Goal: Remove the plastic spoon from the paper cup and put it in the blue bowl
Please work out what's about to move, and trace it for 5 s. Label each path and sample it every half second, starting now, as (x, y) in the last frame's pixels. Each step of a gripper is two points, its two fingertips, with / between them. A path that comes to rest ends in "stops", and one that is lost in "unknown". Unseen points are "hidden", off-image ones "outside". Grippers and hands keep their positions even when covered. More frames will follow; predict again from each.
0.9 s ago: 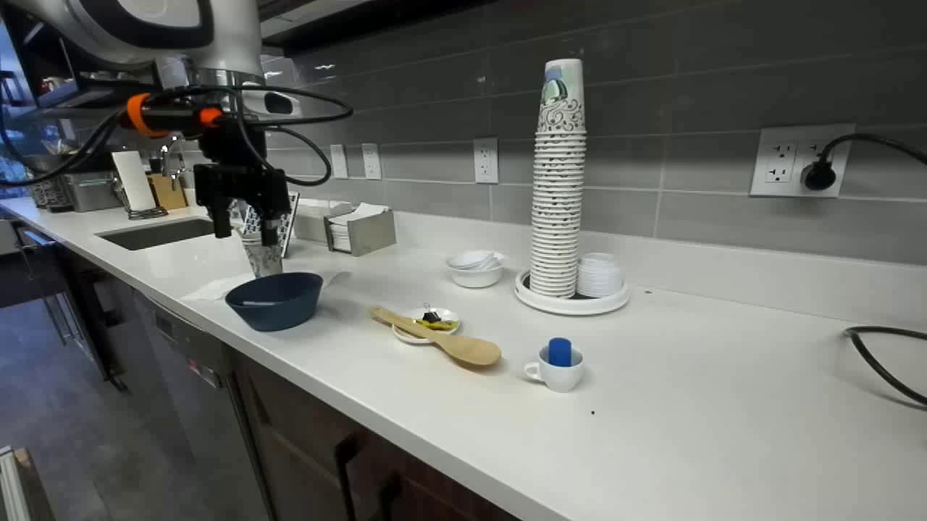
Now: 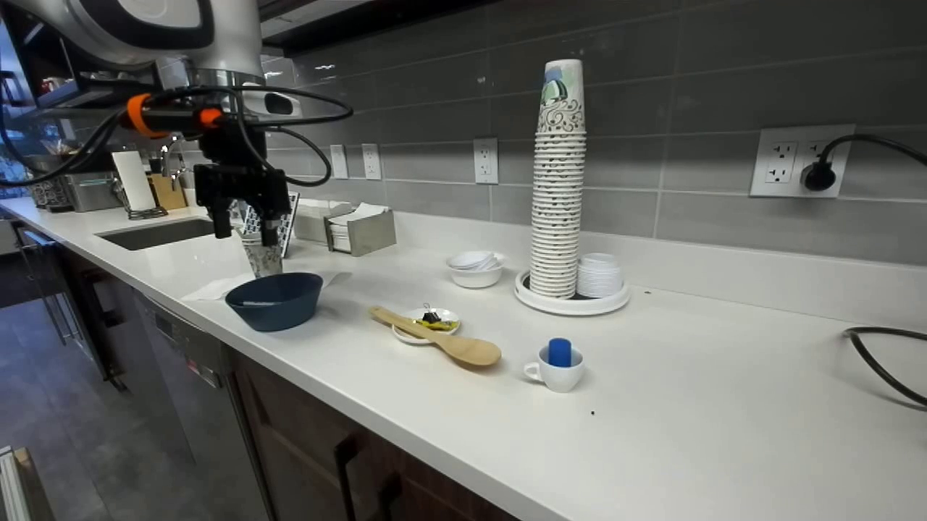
gripper: (270, 245)/(227, 238) (244, 248)/(205, 240) (198, 236)/(161, 232) (211, 235)/(178, 231) (180, 224)/(147, 210) (214, 203)/(180, 193) (239, 213)/(205, 210) (239, 215)/(206, 214) (238, 219)/(210, 217) (243, 226)/(221, 224) (251, 236)/(237, 235)

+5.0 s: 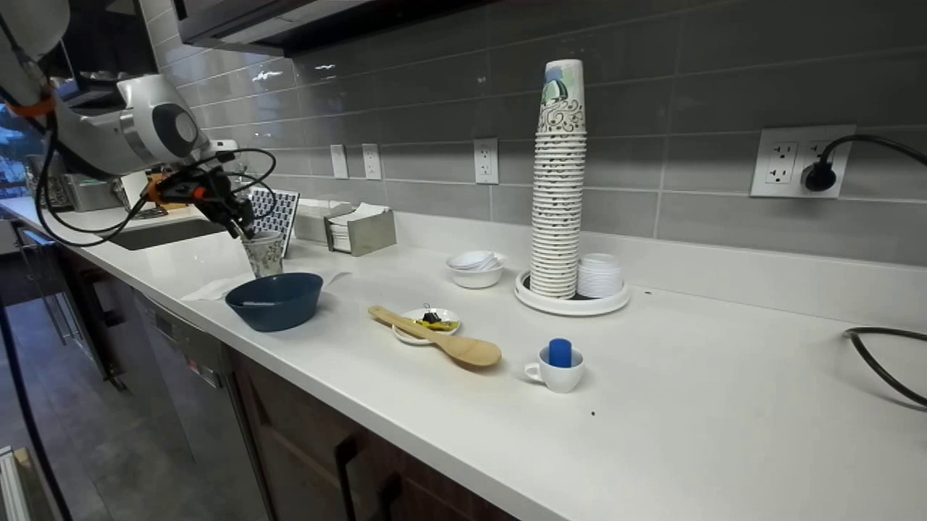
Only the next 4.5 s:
white plastic spoon: (243, 234) (250, 234) (258, 227) (268, 216) (273, 208) (277, 222) (290, 233) (295, 243) (294, 253) (293, 263)
patterned paper cup: (264, 255) (268, 255) (276, 254) (285, 252) stops
white paper napkin: (264, 285) (268, 284) (277, 282) (289, 280) stops
gripper: (251, 236)/(237, 235) (251, 233)/(247, 233) (257, 222)/(253, 222) (265, 203)/(261, 202) (264, 182)/(260, 180) (276, 222)/(273, 220) (287, 237)/(284, 233) (292, 228)/(289, 225) (275, 244)/(270, 240) (279, 261)/(264, 252)

